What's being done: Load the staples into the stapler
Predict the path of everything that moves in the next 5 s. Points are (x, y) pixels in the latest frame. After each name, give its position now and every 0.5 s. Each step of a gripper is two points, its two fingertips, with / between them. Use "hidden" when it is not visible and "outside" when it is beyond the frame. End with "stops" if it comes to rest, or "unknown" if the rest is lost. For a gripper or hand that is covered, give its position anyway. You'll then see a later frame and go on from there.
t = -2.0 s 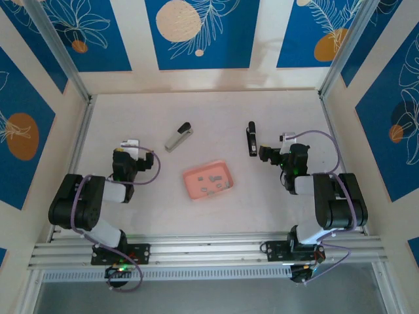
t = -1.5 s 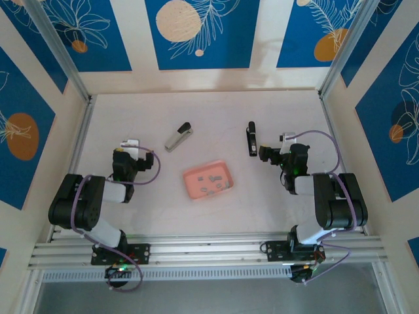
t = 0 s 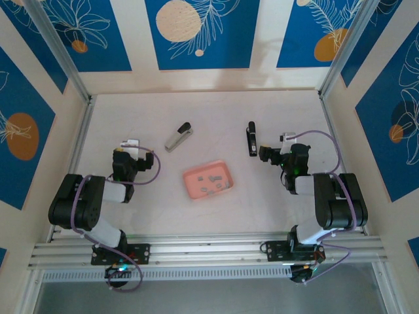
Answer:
pink tray of staples: (208, 180) (208, 180) (208, 180) (208, 180) (208, 180) (208, 180) (205, 172) (203, 154) (202, 149) stops
robot's left gripper: (125, 149)/(147, 150) (125, 149)/(148, 150) (122, 139)/(141, 139) (145, 156)/(157, 154) (155, 177)/(167, 172) (152, 178)/(165, 171) (151, 177)/(165, 170) (152, 173)/(167, 166) (156, 165)/(171, 159) stops
robot's right gripper: (264, 146)/(284, 145) (264, 146)/(284, 145) (270, 135)/(291, 135) (252, 135)/(271, 139) (209, 189)/(228, 193) (195, 201)/(212, 205) (184, 190)/(200, 196) (187, 160)/(199, 167) (209, 143)/(223, 149) (241, 126)/(257, 129) (245, 129)/(257, 129)

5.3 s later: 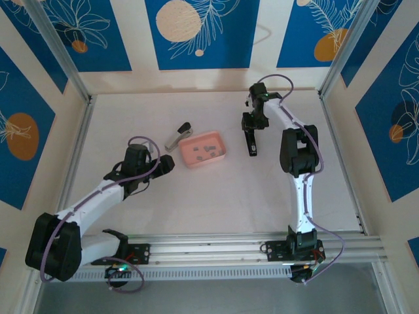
black stapler: (250, 139) (251, 139) (244, 139) (229, 159) (219, 173) (220, 170) (220, 162) (217, 166) (215, 171) (218, 167) (228, 161)
robot's left gripper: (157, 168)/(172, 162) (157, 165)/(171, 159) (175, 148)/(186, 152) (194, 156)/(198, 166) (203, 159)/(206, 171) (205, 158)/(209, 168) (201, 167)/(206, 175) (202, 159)/(206, 176) (208, 163)/(209, 174) (208, 165)/(209, 168) (204, 167)/(206, 172)
robot's right gripper: (245, 129)/(253, 128) (246, 129)/(252, 129) (240, 127)/(245, 126) (223, 165)/(225, 158) (215, 171)/(216, 164) (215, 170)/(216, 163) (219, 158)/(219, 150) (219, 166)/(219, 159) (214, 170)/(213, 162) (216, 165)/(215, 158) (234, 152)/(234, 144)

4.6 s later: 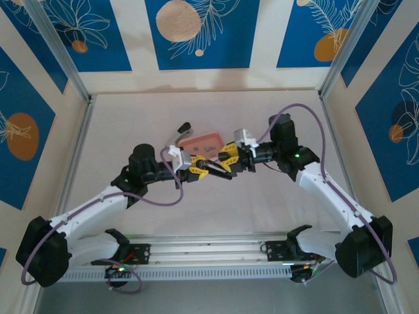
black stapler: (219, 166) (228, 160) (231, 154) (236, 148) (241, 142) (241, 146) (235, 159) (232, 161) (232, 161) (232, 160) (230, 158)
robot's left gripper: (206, 165)/(206, 170) (205, 167)/(207, 173) (219, 171)/(220, 175) (226, 164)/(228, 171) (211, 161)/(218, 176) (213, 154)/(219, 170) (223, 158)/(226, 173) (232, 160)/(234, 173) (236, 160)/(237, 170) (237, 162)/(237, 166) (225, 152)/(228, 154)
robot's right gripper: (220, 162)/(220, 155) (237, 148)/(236, 140) (235, 134)/(236, 126) (238, 114)/(242, 108) (248, 109)/(253, 106) (240, 126)/(243, 120) (232, 141)/(233, 134) (228, 143)/(228, 136) (228, 144)/(228, 137) (230, 141)/(231, 134) (251, 132)/(264, 126)

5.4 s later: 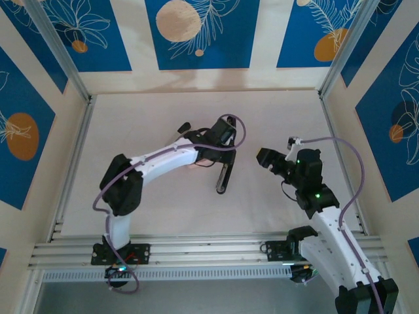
black stapler: (227, 156) (240, 156) (241, 167) (241, 167) (242, 168) (242, 168) (242, 168) (245, 170) (250, 171) (253, 173) (253, 173)
robot's left gripper: (228, 156)/(232, 157) (240, 156)/(243, 156) (237, 165)/(242, 165) (237, 164)/(246, 163) (228, 150)/(245, 149) (198, 158)/(216, 156) (170, 165)/(187, 161) (172, 166)/(188, 161) (174, 169)/(190, 163) (180, 158)/(197, 153) (184, 152)/(200, 149)
robot's right gripper: (260, 150)/(273, 154) (269, 156)/(282, 162) (271, 159)/(283, 166) (270, 160)/(282, 166) (264, 164)/(276, 170) (244, 166)/(257, 170) (234, 167)/(246, 168) (239, 169)/(246, 169) (245, 170)/(249, 170) (249, 169)/(259, 169) (239, 157)/(251, 158)

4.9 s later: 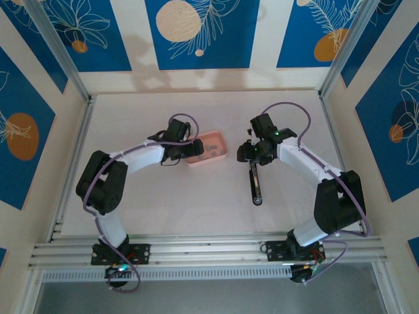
grey stapler: (179, 137) (179, 137) (179, 137) (179, 137) (179, 137) (179, 137) (179, 137) (179, 137) (177, 135) (170, 131) (177, 145)
robot's left gripper: (183, 153)/(199, 149) (186, 151)/(202, 149) (187, 150)/(203, 149) (189, 150)/(205, 149) (189, 154)/(205, 153) (167, 135)/(183, 134) (173, 132)/(187, 135) (181, 130)/(189, 132) (182, 129)/(186, 130) (177, 122)/(182, 124) (186, 147)/(188, 152)
robot's right gripper: (241, 158)/(254, 159) (231, 150)/(242, 152) (222, 144)/(232, 147) (224, 151)/(232, 153) (227, 154)/(237, 156) (230, 146)/(242, 148) (231, 149)/(243, 151) (230, 150)/(243, 151) (230, 149)/(243, 151) (224, 137)/(235, 138) (203, 148)/(211, 149)

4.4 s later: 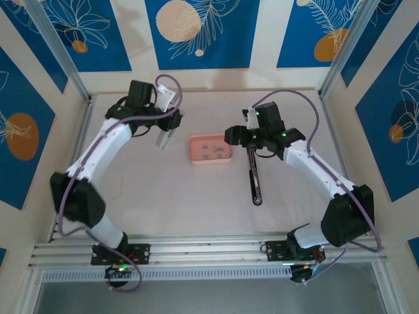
grey stapler: (169, 130) (176, 143) (183, 156) (184, 159) (191, 162) (192, 166) (195, 168) (196, 167) (196, 164) (196, 160) (197, 159)
robot's left gripper: (176, 117)/(180, 119) (186, 148)/(188, 152) (188, 147)/(190, 153) (191, 151)/(192, 157) (189, 146)/(193, 163) (189, 151)/(192, 166) (194, 159)/(195, 163) (195, 156)/(196, 161) (193, 149)/(194, 154) (192, 141)/(193, 146) (194, 137)/(195, 142)
robot's right gripper: (225, 137)/(237, 138) (205, 146)/(214, 147) (194, 152)/(202, 152) (194, 154)/(196, 154) (202, 156)/(203, 156) (204, 159)/(205, 160) (203, 162)/(204, 162) (222, 168)/(223, 168) (224, 175)/(228, 179) (216, 171)/(225, 169) (208, 166)/(212, 150)

